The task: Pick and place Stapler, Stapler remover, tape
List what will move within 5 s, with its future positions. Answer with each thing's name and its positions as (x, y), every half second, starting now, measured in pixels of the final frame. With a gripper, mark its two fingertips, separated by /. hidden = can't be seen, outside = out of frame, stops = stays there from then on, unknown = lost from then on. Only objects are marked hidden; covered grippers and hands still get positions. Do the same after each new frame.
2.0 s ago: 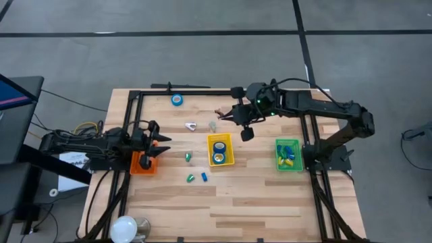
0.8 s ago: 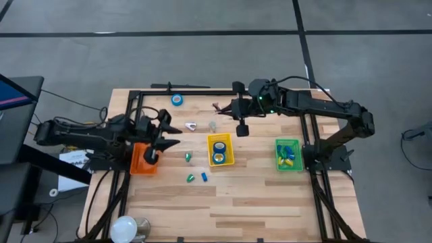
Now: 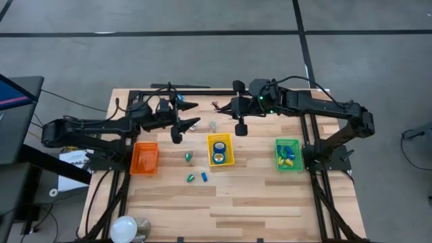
pink staple remover: (217, 107) (215, 113) (214, 114) stops
robot's left gripper: (198, 105)/(200, 118) (201, 106)/(202, 118) (201, 108)/(202, 120) (207, 107)/(208, 118) (210, 109)/(211, 120) (211, 111)/(211, 120) (211, 112)/(211, 121) (211, 112)/(211, 119) (210, 113)/(211, 116) stops
robot's right gripper: (218, 112)/(218, 112) (218, 117)/(218, 117) stops

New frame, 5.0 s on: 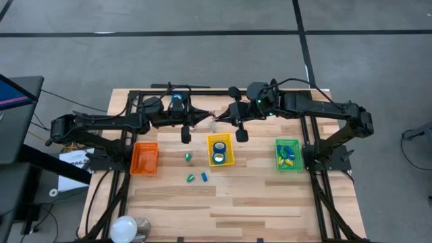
pink staple remover: (213, 115) (205, 114) (188, 122) (173, 134) (163, 147) (151, 159) (148, 162) (148, 162) stops
robot's left gripper: (210, 115)/(210, 115) (202, 113)/(202, 113) (187, 120)/(187, 120) (173, 132)/(173, 132) (165, 145)/(165, 145) (151, 151)/(151, 151) (149, 154)/(149, 154) (149, 154)/(149, 154) (149, 151)/(151, 155) (160, 144)/(161, 148) (180, 133)/(181, 138)
robot's right gripper: (216, 119)/(216, 119) (217, 121)/(216, 112) (221, 115)/(220, 107) (221, 113)/(220, 107) (221, 112)/(220, 105) (221, 112)/(220, 105) (221, 112)/(220, 105) (221, 112)/(220, 105) (221, 112)/(220, 105) (221, 112)/(220, 105) (224, 111)/(225, 103)

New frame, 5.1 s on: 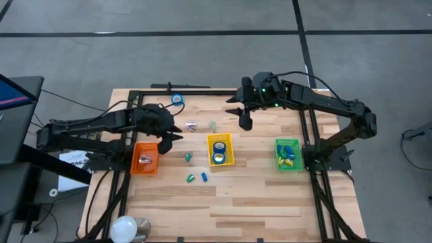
robot's left gripper: (182, 132)/(183, 137) (185, 127)/(186, 133) (185, 121)/(186, 127) (184, 118)/(185, 124) (184, 116)/(185, 121) stops
robot's right gripper: (226, 111)/(227, 103) (230, 108)/(233, 100) (226, 114)/(228, 106) (221, 123)/(223, 118) (217, 122)/(218, 117) (214, 127)/(214, 120) (215, 125)/(217, 118) (214, 126)/(217, 119) (212, 123)/(215, 116) (217, 114)/(218, 108) (220, 108)/(220, 106)

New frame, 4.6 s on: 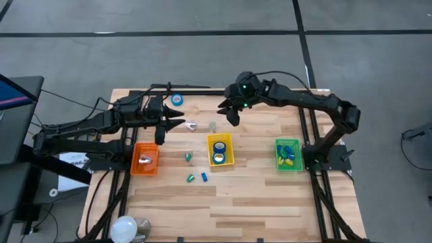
robot's left gripper: (184, 115)/(185, 120) (184, 115)/(185, 120) (184, 112)/(185, 118) (191, 113)/(193, 122) (190, 105)/(193, 116) (192, 105)/(194, 115) (197, 109)/(200, 120) (195, 121)/(195, 133) (192, 118)/(191, 129) (190, 120)/(189, 131) (194, 117)/(193, 128)
robot's right gripper: (217, 113)/(218, 108) (221, 107)/(221, 105) (226, 105)/(226, 104) (231, 104)/(231, 104) (234, 105)/(234, 105) (247, 107)/(247, 107) (253, 111)/(253, 111) (250, 114)/(250, 114) stops

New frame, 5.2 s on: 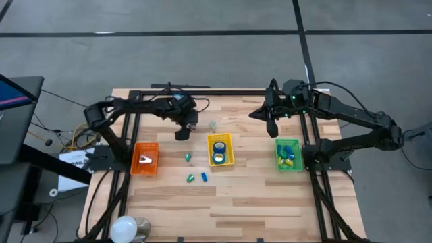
white staple remover: (191, 126) (191, 126) (191, 126) (190, 124) (190, 119) hidden (161, 143) (158, 148) (154, 155) hidden (142, 161)
robot's left gripper: (193, 121)/(192, 131) (193, 122)/(191, 132) (193, 124)/(191, 131) (192, 124)/(191, 130) (191, 117)/(191, 121) (185, 120)/(185, 124) (172, 138)/(171, 142) (159, 150)/(158, 154) (156, 156)/(155, 160) (154, 157)/(155, 160) (143, 159)/(146, 161)

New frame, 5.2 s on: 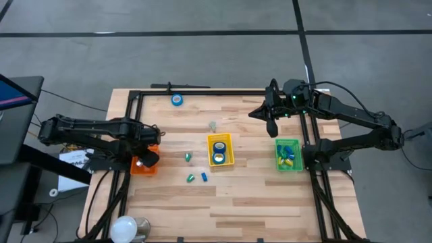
white staple remover: (142, 161) hidden hidden (150, 154) stops
robot's left gripper: (144, 158)/(146, 161) (143, 158)/(149, 162) (142, 160)/(149, 165) (156, 159)/(161, 163) (180, 151)/(182, 155) (189, 145)/(189, 150) (198, 141)/(197, 152) (195, 146)/(193, 159) (190, 150)/(188, 162) (188, 148)/(185, 160) (193, 153)/(188, 165)

